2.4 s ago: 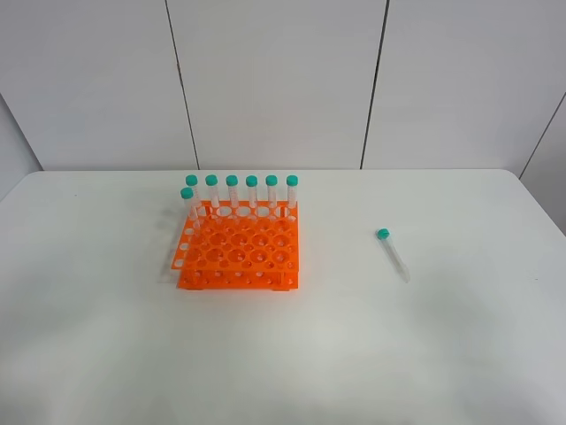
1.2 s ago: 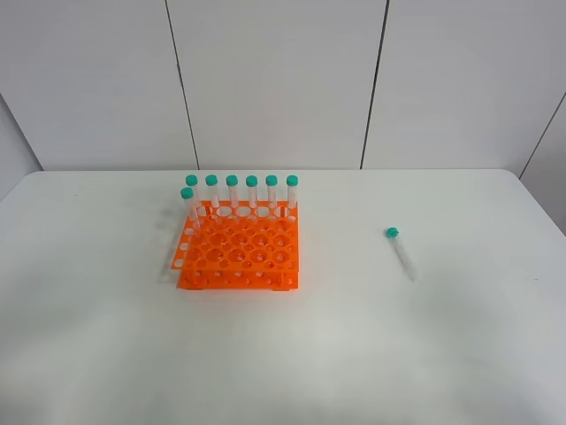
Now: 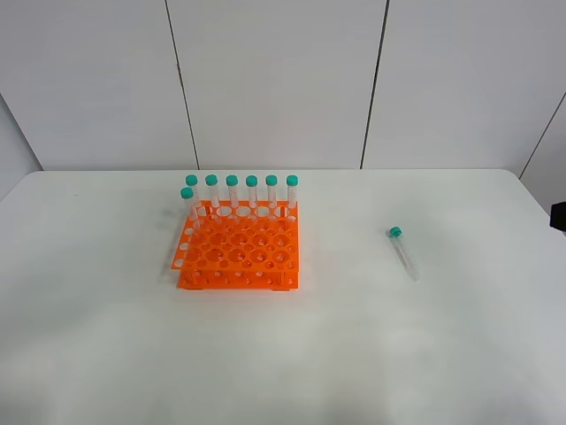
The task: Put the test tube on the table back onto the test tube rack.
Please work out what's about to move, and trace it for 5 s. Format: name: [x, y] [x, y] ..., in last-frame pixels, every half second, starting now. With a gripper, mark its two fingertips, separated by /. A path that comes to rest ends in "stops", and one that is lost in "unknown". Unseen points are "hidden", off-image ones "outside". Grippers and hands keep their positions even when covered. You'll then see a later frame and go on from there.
right gripper: [551, 208]/[551, 225] [498, 186]/[501, 218] [455, 220]/[468, 241] [411, 229]/[426, 245] [402, 232]/[416, 247] [396, 237]/[410, 253] [391, 242]/[405, 258] [387, 246]/[401, 262] [385, 249]/[399, 265] [384, 249]/[401, 266] [385, 242]/[402, 256]

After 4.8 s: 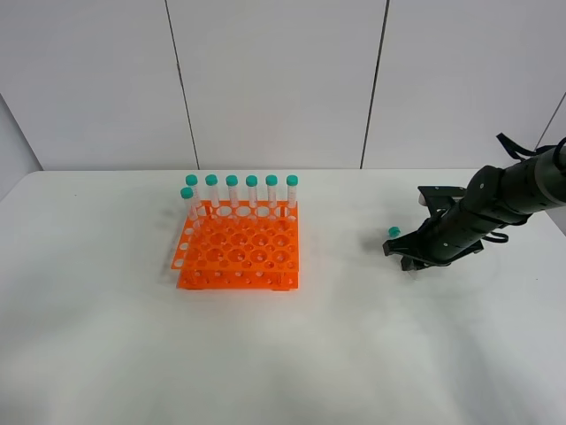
clear test tube with teal cap: [403, 253] [401, 228] [399, 203] [384, 182] [314, 178] [243, 175] [181, 163] [142, 153] [120, 151] [98, 149] [89, 158]
right gripper: [384, 249]/[402, 265] [386, 231]/[401, 244] [388, 213]/[401, 222] [377, 198]/[386, 207] [314, 196]/[315, 215] [250, 194]/[245, 224] [193, 186]/[189, 218] [152, 180]/[150, 189] [136, 175]/[128, 185] [121, 170]/[107, 183] [114, 178]/[98, 192]

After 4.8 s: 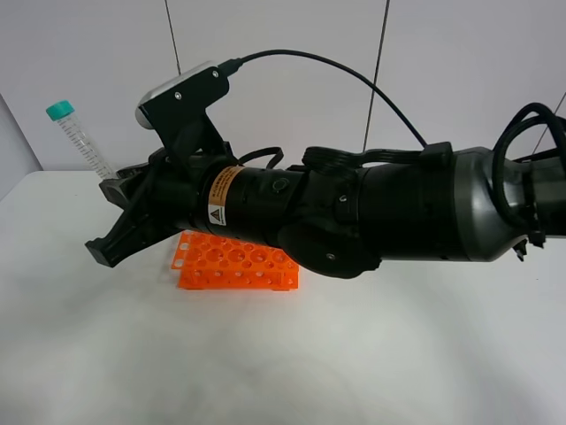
clear test tube with teal cap: [91, 152] [87, 167] [100, 198] [99, 199] [97, 199] [94, 196] [95, 194] [95, 191] [94, 192] [94, 197] [92, 197]
left gripper: outside outside outside outside outside [40, 197]/[38, 186] [60, 187]/[58, 177] [71, 175]/[69, 166] [70, 160]/[68, 151] [69, 142]/[67, 133] [97, 147]/[95, 138]
right gripper: [116, 173]/[100, 185] [112, 186]/[96, 201] [124, 213]/[109, 229] [123, 213]/[108, 229] [122, 212]/[106, 229] [120, 210]/[104, 226] [121, 209]/[106, 224] [122, 206]/[106, 221] [121, 207]/[105, 222] [121, 211]/[105, 227] [120, 212]/[105, 228]

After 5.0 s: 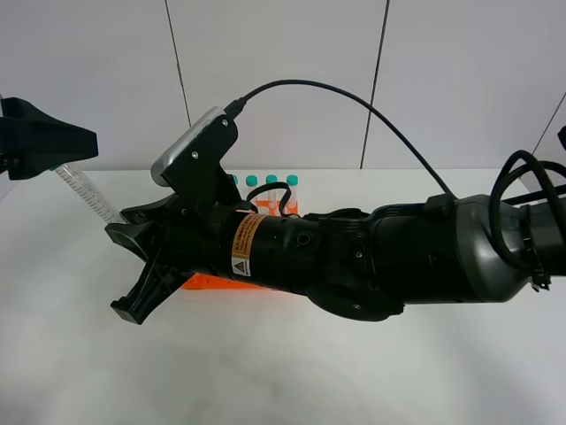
clear test tube with teal cap: [92, 197] [92, 197] [90, 197] [91, 190] [92, 189] [90, 192] [91, 192] [92, 190] [91, 188] [90, 185] [90, 183]
left gripper: [97, 147]/[95, 138] [97, 158]/[95, 149] [84, 160]/[81, 151] [87, 152]/[85, 144] [89, 149]/[88, 141] [92, 144]/[89, 136] [92, 142]/[89, 134] [91, 139]/[88, 131] [90, 136]/[87, 129] stops
right gripper: [120, 212]/[105, 228] [121, 212]/[106, 228] [121, 212]/[106, 228] [121, 206]/[105, 222] [120, 206]/[104, 222] [113, 215]/[91, 241] [117, 218]/[93, 245] [126, 228]/[107, 253] [173, 226]/[157, 251] [229, 221]/[215, 247] [285, 216]/[273, 243]

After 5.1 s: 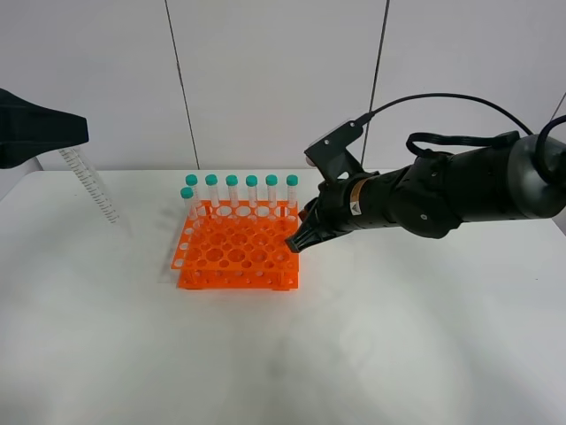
right gripper: [299, 214]/[287, 242] [354, 211]/[349, 225] [394, 207]/[397, 215] [422, 204]/[425, 211] [445, 190]/[448, 198] [472, 150]/[474, 160] outside outside outside outside outside

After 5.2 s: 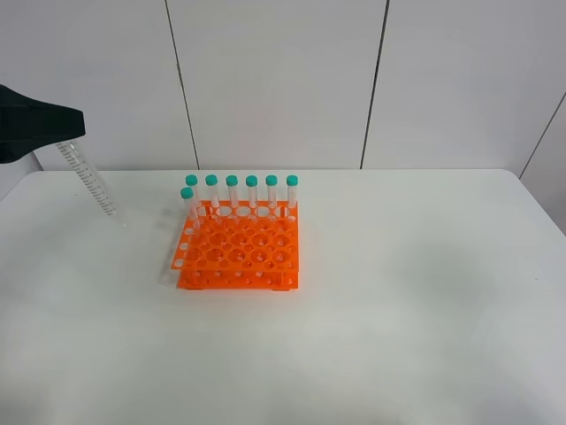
clear test tube with teal cap: [88, 175] [88, 176] [88, 176] [86, 173] [92, 172] [112, 176] [133, 179] [155, 182] [173, 184] [185, 185] [197, 186]
left gripper: [84, 126]/[82, 118] [84, 126]/[82, 118] [84, 126]/[82, 118] [83, 124]/[81, 116] [92, 128]/[90, 120] [116, 138]/[115, 130] [139, 142]/[138, 135] [161, 146]/[161, 139] [181, 149]/[181, 142] [198, 151]/[198, 144] [214, 153]/[214, 146]

